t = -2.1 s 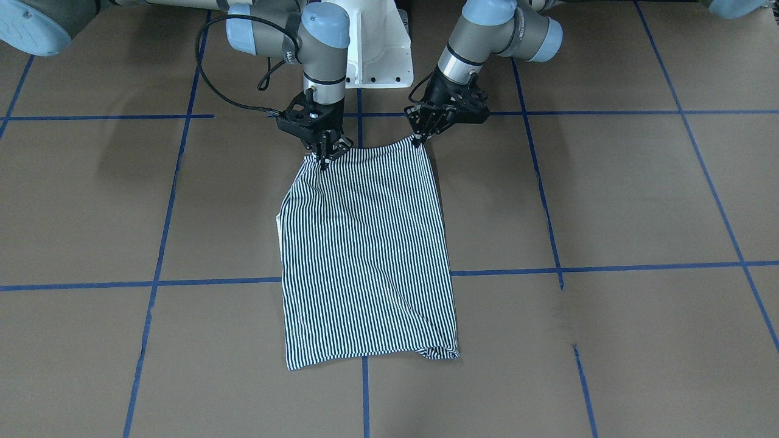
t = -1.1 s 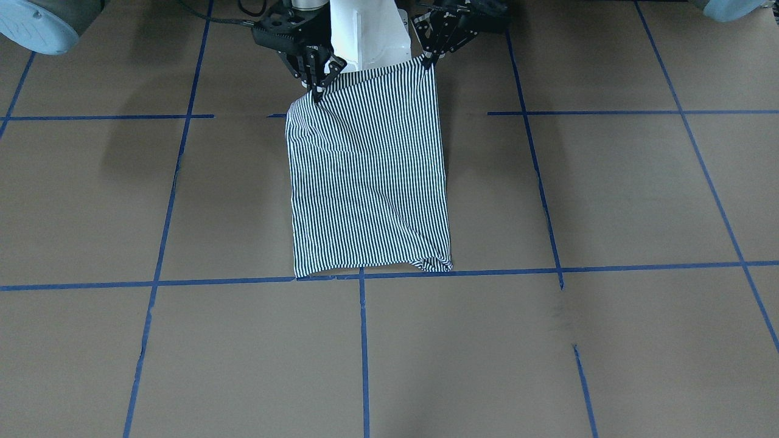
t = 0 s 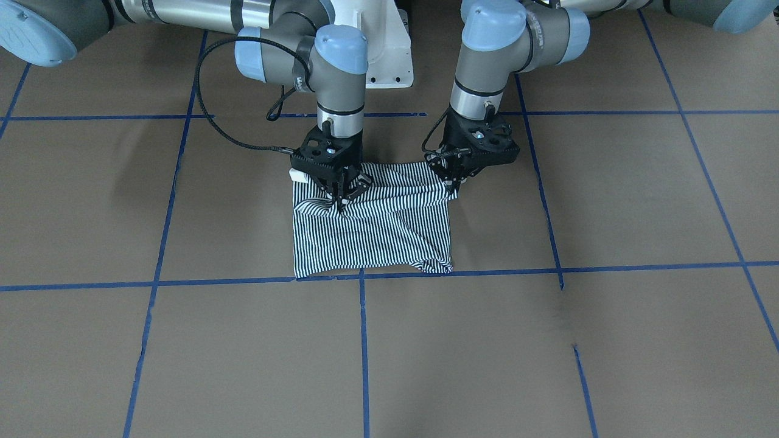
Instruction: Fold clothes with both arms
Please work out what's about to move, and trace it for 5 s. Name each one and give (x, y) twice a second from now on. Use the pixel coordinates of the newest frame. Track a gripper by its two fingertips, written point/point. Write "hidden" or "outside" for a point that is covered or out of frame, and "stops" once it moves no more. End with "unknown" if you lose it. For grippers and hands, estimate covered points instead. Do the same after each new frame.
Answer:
robot's left gripper: (450, 187)/(449, 187) (456, 220)/(455, 220) (456, 231)/(455, 231) (488, 235)/(461, 235) (520, 237)/(474, 236) stops
robot's right gripper: (340, 209)/(337, 208) (332, 234)/(329, 233) (331, 240)/(325, 238) (365, 237)/(329, 230) (375, 220)/(332, 220) (372, 218)/(331, 220) (374, 216)/(333, 218) (373, 219)/(332, 222) (366, 243)/(323, 244) (341, 297)/(295, 297) (330, 317)/(280, 319)

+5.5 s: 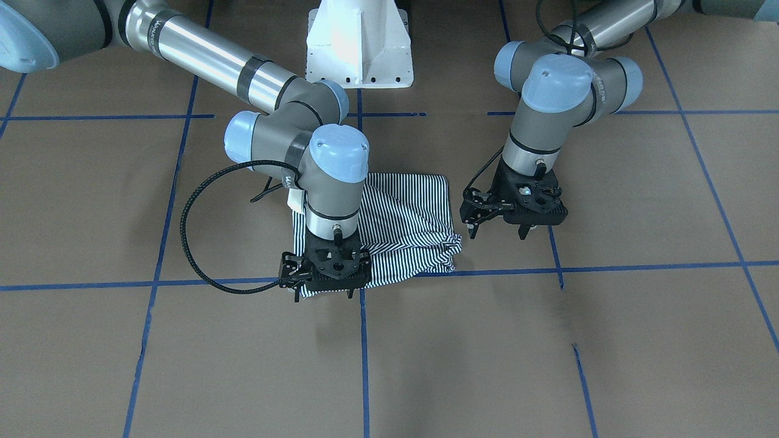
robot's left gripper: (515, 236)/(469, 235) (475, 227)/(433, 229) (465, 233)/(424, 236) (479, 249)/(438, 253) (517, 289)/(473, 293) (519, 291)/(474, 292) (518, 288)/(472, 287) (518, 288)/(472, 288) (518, 288)/(472, 287) (517, 287)/(471, 286) (538, 275)/(490, 271)
robot's right gripper: (352, 288)/(303, 292) (347, 275)/(299, 280) (345, 274)/(296, 280) (342, 275)/(294, 280) (341, 274)/(293, 279) (347, 269)/(300, 274) (363, 253)/(322, 256) (343, 260)/(339, 260) (323, 280)/(321, 280) (332, 285)/(305, 286) (287, 286)/(234, 293)

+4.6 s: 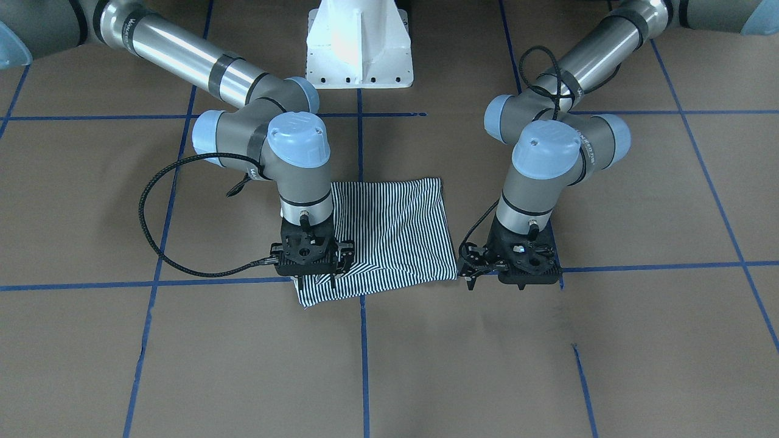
robot's left gripper: (517, 286)/(470, 286) (564, 267)/(514, 261) (714, 247)/(655, 236) outside outside outside outside outside outside outside outside
robot's right gripper: (328, 287)/(292, 290) (245, 281)/(188, 291) (16, 264)/outside outside outside outside outside stops

